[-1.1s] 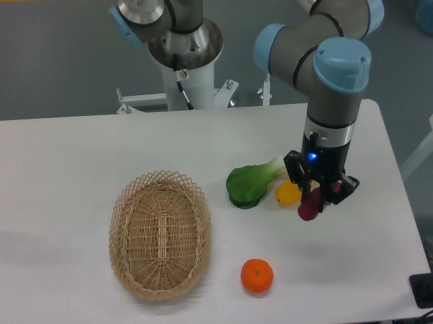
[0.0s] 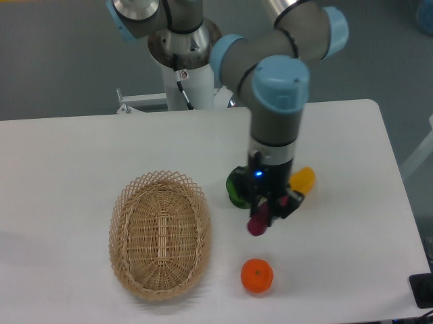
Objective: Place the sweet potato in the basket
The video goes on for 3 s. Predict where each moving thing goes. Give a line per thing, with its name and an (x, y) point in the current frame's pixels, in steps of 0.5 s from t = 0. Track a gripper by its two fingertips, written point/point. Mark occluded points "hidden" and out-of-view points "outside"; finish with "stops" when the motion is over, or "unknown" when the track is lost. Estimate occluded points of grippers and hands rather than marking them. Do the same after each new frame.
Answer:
purple sweet potato: (265, 217) (225, 222) (185, 227) (172, 234) (175, 242) stops
gripper: (272, 222)/(256, 214) (205, 234)/(189, 228) (174, 236)/(161, 229) (172, 237)/(158, 228) (180, 242)/(152, 225) (208, 256)/(173, 239) (274, 229)/(235, 212)

